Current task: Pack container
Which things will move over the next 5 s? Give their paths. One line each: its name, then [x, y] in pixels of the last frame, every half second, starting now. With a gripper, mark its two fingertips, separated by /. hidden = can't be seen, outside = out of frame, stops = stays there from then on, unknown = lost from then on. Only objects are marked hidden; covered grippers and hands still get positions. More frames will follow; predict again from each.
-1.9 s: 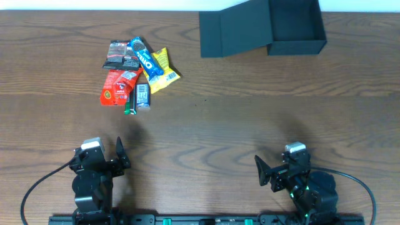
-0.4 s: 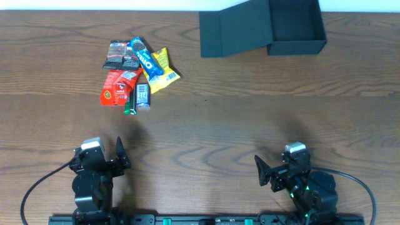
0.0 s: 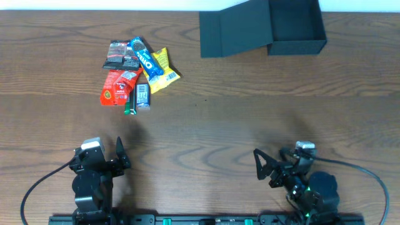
dark box with hinged lid: [265, 28] [265, 28] [265, 28] [265, 28] [265, 28] [265, 28] [265, 28] [267, 34] [275, 52] [256, 68] [246, 75]
robot's right gripper: [256, 151]/[280, 150] [255, 140]/[275, 137] [250, 93]/[280, 91] [271, 39]/[303, 38] [279, 16]/[310, 17] [275, 28]/[304, 30] [273, 32]/[301, 34] [270, 48]/[297, 50] [253, 77]/[278, 76] [217, 93]/[242, 86] [195, 97]/[220, 88]

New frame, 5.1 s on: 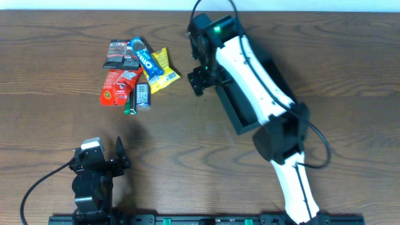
dark box with hinged lid: [244, 76] [244, 76] [244, 76] [244, 76] [237, 76] [229, 79] [225, 84] [218, 85] stops
robot's right gripper: [200, 94]/[226, 84] [249, 70]/[281, 58] [229, 90]/[254, 78] [226, 109]/[239, 101] [227, 111]/[227, 111] [204, 109]/[204, 109] [194, 112]/[194, 112] [190, 113]/[190, 113] [186, 114]/[186, 114] [170, 112]/[195, 116] [168, 89]/[205, 85]

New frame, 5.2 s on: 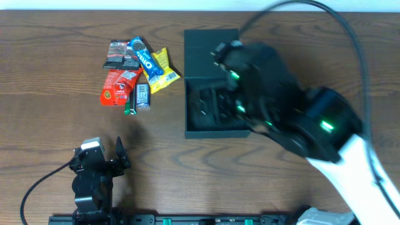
robot's left gripper: [85, 145]/[117, 139] [85, 145]/[117, 139] [109, 142]/[136, 139] [124, 135]/[145, 137] [121, 125]/[143, 125] [120, 97]/[146, 89] [130, 75]/[154, 64] [138, 54]/[160, 41] [134, 56]/[156, 41] [135, 62]/[157, 48] [139, 65]/[157, 53]
robot's right gripper: [189, 99]/[228, 88] [227, 140]/[265, 124] [223, 137]/[258, 122] [223, 138]/[258, 122] [220, 137]/[255, 121] [210, 148]/[243, 130] [195, 155]/[227, 136] [192, 159]/[224, 140] stops

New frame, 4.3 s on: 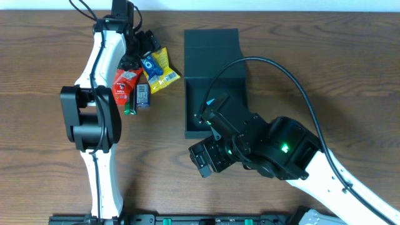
blue Oreo pack: [146, 58] [145, 56] [145, 55] [145, 53] [160, 51] [199, 72] [220, 97] [219, 108] [226, 115] [231, 116] [232, 112]
robot's left gripper: [135, 61]/[156, 46] [136, 63]/[157, 49] [142, 64]/[155, 55] [143, 55]/[152, 49] [143, 39]/[154, 35] [198, 72]/[210, 72] [217, 84]/[230, 87] [201, 95]/[213, 98] [219, 111]/[231, 112] [231, 113]/[242, 113] [228, 112]/[249, 112]
robot's right gripper: [192, 160]/[225, 140] [192, 160]/[225, 140] [192, 160]/[225, 140] [194, 160]/[226, 141] [264, 153]/[305, 136] [297, 175]/[339, 161] [313, 184]/[356, 168] [313, 185]/[355, 168] [311, 186]/[352, 170] [310, 187]/[352, 170] [307, 187]/[348, 171]

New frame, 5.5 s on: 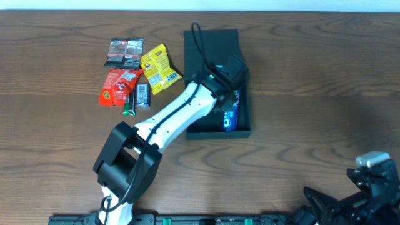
black snack pouch: [124, 54] [124, 54] [124, 54] [124, 54] [124, 54] [124, 54] [124, 54] [124, 54] [124, 54] [121, 51] [116, 49]
robot's left gripper: [218, 102]/[218, 102] [215, 116]/[216, 116] [232, 123]/[232, 123] [238, 124]/[238, 124] [205, 81]/[206, 81] [106, 46]/[108, 45] [109, 36]/[135, 37] [111, 45]/[136, 47] [117, 51]/[132, 53] [122, 55]/[123, 55] [114, 31]/[115, 31]

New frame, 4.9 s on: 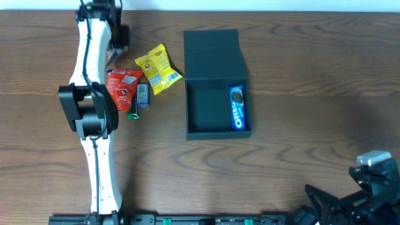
black snack pouch: [114, 49] [127, 47] [127, 47] [127, 47] [127, 47] [127, 46] [124, 45] [124, 37] [124, 29] [191, 44] [218, 66]
robot's left gripper: [117, 42]/[118, 42] [117, 6]/[122, 7] [106, 47]/[132, 43] [112, 49]/[137, 44] [115, 52]/[137, 45] [118, 53]/[129, 50] [123, 54]/[124, 54] [120, 57]/[121, 57] [119, 34]/[119, 34] [183, 46]/[184, 46] [216, 66]/[217, 66]
robot's right gripper: [307, 186]/[348, 170] [308, 185]/[350, 169] [308, 185]/[350, 169] [308, 184]/[350, 169] [308, 184]/[350, 170] [308, 184]/[349, 170] [307, 185]/[348, 170] [308, 184]/[349, 170] [312, 178]/[356, 167] [319, 172]/[364, 164] [316, 174]/[360, 167]

